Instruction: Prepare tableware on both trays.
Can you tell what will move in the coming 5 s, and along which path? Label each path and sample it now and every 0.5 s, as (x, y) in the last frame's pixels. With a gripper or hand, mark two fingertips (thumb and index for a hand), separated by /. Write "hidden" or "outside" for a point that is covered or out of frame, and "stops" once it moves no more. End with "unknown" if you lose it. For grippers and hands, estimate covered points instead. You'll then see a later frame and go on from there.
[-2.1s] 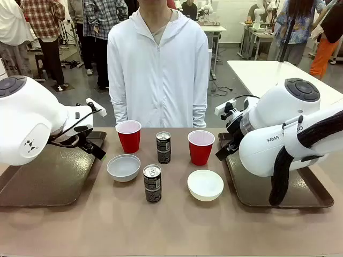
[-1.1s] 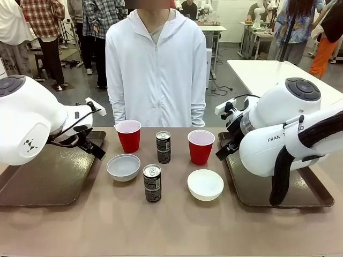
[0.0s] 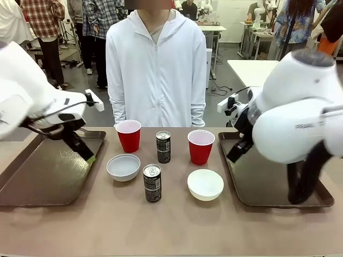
black soda can: (163, 147) (163, 147) (163, 147) (163, 147) (163, 147) (163, 147) (163, 147) (163, 147) (164, 138) (164, 129) (164, 120)
hand on the left: outside outside outside outside outside outside outside (140, 116)/(133, 120) (150, 115)/(143, 122) (160, 114)/(153, 125) (169, 114)/(163, 127)
robot's left gripper: (93, 160)/(78, 145) (62, 158)/(47, 141) (63, 152)/(46, 139) (34, 113)/(31, 121) outside outside outside stops
robot's right gripper: (246, 146)/(229, 161) (285, 156)/(266, 174) (280, 159)/(261, 173) (293, 143)/(286, 136) (330, 154)/(329, 138) (339, 162)/(337, 144) (339, 160)/(337, 141) (338, 160)/(336, 141) (339, 160)/(336, 141) (339, 160)/(336, 141) (304, 145)/(289, 128)

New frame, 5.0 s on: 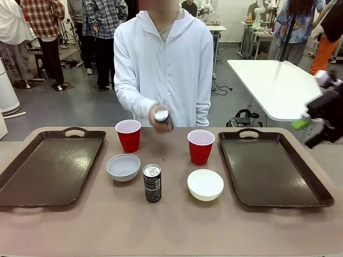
black soda can: (164, 120) (157, 65) (137, 64) (76, 109) (49, 138) stops
white bowl: (205, 185) (205, 185) (205, 185) (205, 185) (205, 185) (205, 185) (205, 185) (203, 183) (205, 179) (225, 167) (241, 151)
hand on the left: (169, 114)/(163, 127) (166, 66)/(163, 73) (145, 64)/(142, 70) (83, 101)/(70, 108) (54, 132)/(38, 132) (53, 124)/(42, 120) outside outside outside outside outside
robot's right gripper: (304, 145)/(289, 128) (267, 141)/(239, 132) (249, 151)/(223, 148) (250, 151)/(223, 147) (238, 164)/(210, 163) (232, 179)/(206, 179) (222, 182)/(206, 182) (216, 182)/(212, 182) (218, 179)/(217, 179) (243, 162)/(242, 162) (257, 152)/(255, 152)

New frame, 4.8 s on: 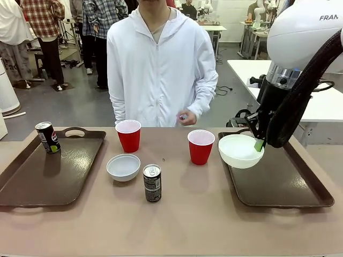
red plastic cup: (201, 147) (201, 147) (202, 148) (238, 135) (259, 139) (262, 142) stops
white bowl: (241, 151) (242, 150) (283, 137) (280, 147) (289, 165) (289, 169) (270, 152) (261, 159) (257, 166) stops
hand on the right: (178, 115)/(180, 121) (193, 140)/(215, 152) (189, 145)/(212, 153) (224, 132)/(250, 138) (244, 138)/(270, 140) (250, 127)/(267, 127) outside outside outside outside outside
robot's right gripper: (259, 151)/(258, 151) (260, 149)/(258, 149) (298, 137)/(297, 137) (296, 149)/(295, 149) (308, 166)/(306, 165) (312, 173)/(310, 172) (287, 151)/(286, 151) (274, 163)/(273, 163) (276, 171)/(267, 168) (285, 163)/(270, 160) (312, 154)/(278, 149)

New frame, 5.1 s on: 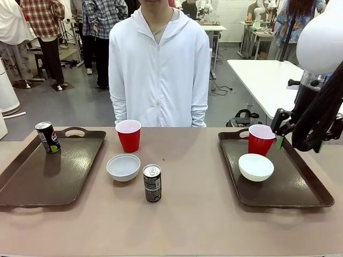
red plastic cup: (129, 136) (129, 136) (129, 136) (129, 136) (132, 132) (143, 102) (149, 72) (151, 54) (124, 101) (63, 146) (63, 146)
hand on the left: outside outside (129, 118)/(122, 127) (135, 131)/(119, 145) (141, 127)/(126, 142) (156, 102)/(143, 116) (163, 78)/(154, 85) (166, 64)/(160, 67) (134, 100)/(124, 111) (78, 144)/(62, 145) (88, 122)/(81, 123)
robot's left gripper: outside outside outside outside (42, 123)/(17, 130) (75, 135)/(48, 134) (102, 142)/(75, 138) (108, 147)/(84, 145) (62, 162)/(41, 161) (74, 164)/(53, 161) (74, 163)/(53, 160)
robot's right gripper: (315, 152)/(279, 147) (318, 150)/(281, 146) (317, 150)/(281, 146) (323, 156)/(288, 148) outside/(326, 137) outside outside stops

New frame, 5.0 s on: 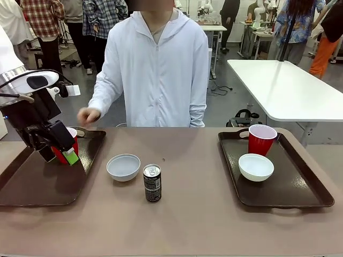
black soda can: (152, 183) (152, 183) (152, 183) (152, 183) (152, 183) (152, 183) (152, 183) (152, 183) (152, 183) (152, 182) (150, 137)
light grey bowl: (123, 168) (123, 168) (123, 168) (123, 168) (123, 168) (123, 168) (123, 169) (94, 170) (57, 171) (37, 167) (34, 165)
hand on the right: outside outside outside outside outside outside (185, 126)/(189, 130) (172, 139)/(179, 149) (156, 156)/(168, 173) (149, 165)/(159, 183) (147, 132)/(152, 145)
robot's left gripper: (74, 163)/(53, 160) (91, 160)/(67, 158) (114, 161)/(89, 158) (115, 160)/(91, 157) (119, 169)/(103, 166) (114, 169)/(107, 168) (112, 168)/(110, 168) (89, 174)/(88, 174) (45, 172)/(44, 172) (20, 166)/(19, 166) (21, 166)/(20, 166)

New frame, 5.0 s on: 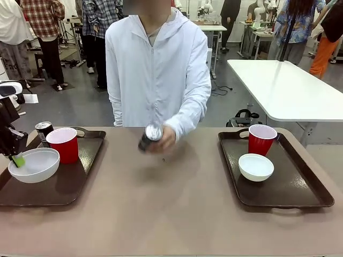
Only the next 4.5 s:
black soda can: (150, 137) (152, 83) (180, 84) (232, 128) (237, 135) stops
light grey bowl: (34, 165) (38, 170) (40, 177) (40, 176) (42, 177) (41, 177) stops
hand on the right: (147, 132)/(152, 145) (157, 79)/(145, 88) (182, 83)/(174, 87) (225, 126)/(237, 128) (229, 136)/(244, 134) outside outside outside outside outside
robot's left gripper: (21, 166)/(20, 166) (26, 164)/(25, 164) (27, 178)/(27, 178) (28, 177)/(27, 177) (39, 173)/(15, 172) (35, 167)/(18, 166) (32, 158)/(8, 157) (28, 149)/(1, 149) stops

